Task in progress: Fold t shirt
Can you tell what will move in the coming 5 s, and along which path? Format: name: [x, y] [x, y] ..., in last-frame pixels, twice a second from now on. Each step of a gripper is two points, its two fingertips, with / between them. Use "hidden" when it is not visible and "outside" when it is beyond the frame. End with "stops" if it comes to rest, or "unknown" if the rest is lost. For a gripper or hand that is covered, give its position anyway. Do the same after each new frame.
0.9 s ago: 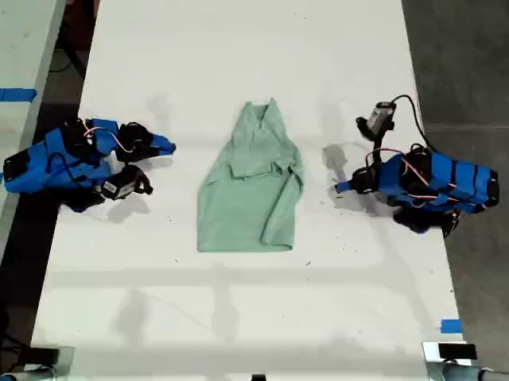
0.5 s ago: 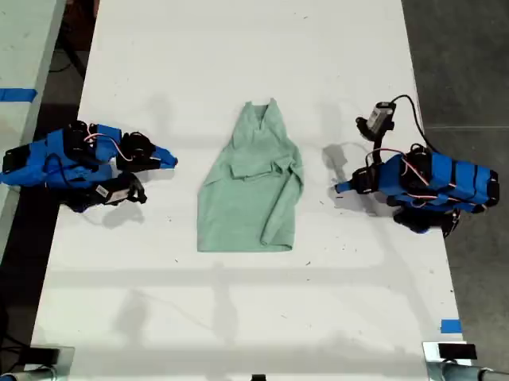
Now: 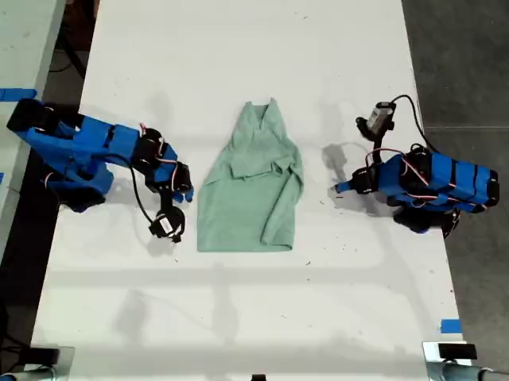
green t-shirt: [252, 186] [252, 186] [251, 186] [254, 186] [258, 183] [261, 181] stops
robot's left gripper: [190, 200]/[193, 199] [198, 213]/[213, 215] [211, 218]/[214, 218] [220, 211]/[220, 211] [241, 204]/[242, 204] [270, 212]/[274, 213] [257, 204]/[262, 204] [189, 155]/[189, 154] [174, 150]/[175, 150] stops

